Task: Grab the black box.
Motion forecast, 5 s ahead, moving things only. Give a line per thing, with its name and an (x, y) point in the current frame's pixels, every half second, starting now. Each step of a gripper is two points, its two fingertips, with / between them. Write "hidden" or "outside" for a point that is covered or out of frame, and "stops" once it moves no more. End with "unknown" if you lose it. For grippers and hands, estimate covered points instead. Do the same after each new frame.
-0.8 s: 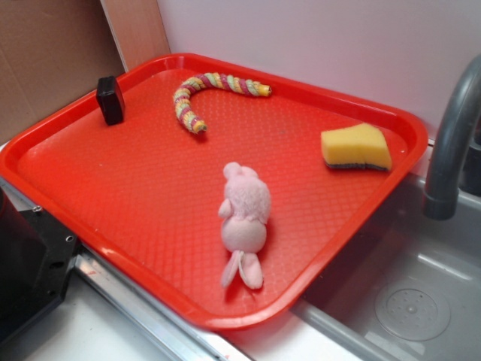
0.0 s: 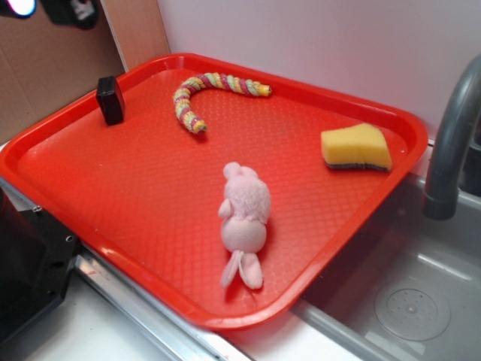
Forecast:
robot's right gripper: (36, 22)/(83, 29) (59, 52)/(107, 52) (85, 61)/(130, 62) (101, 81)/(149, 74) (112, 92)/(159, 78) (99, 96)/(145, 81) (95, 92)/(141, 78) (78, 84)/(124, 70) (61, 66)/(108, 50) (68, 73)/(114, 58) (84, 81)/(130, 68)

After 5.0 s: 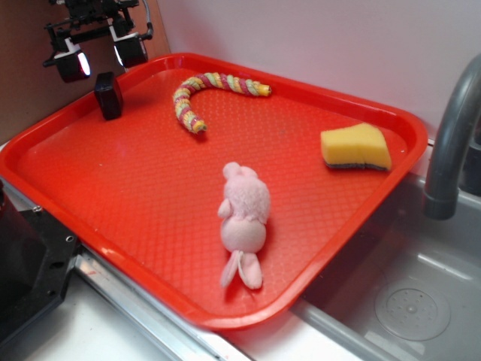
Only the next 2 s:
robot's right gripper: (84, 81)/(130, 68) (87, 83)/(133, 72) (94, 102)/(141, 93) (96, 104)/(142, 94) (99, 103)/(140, 95)

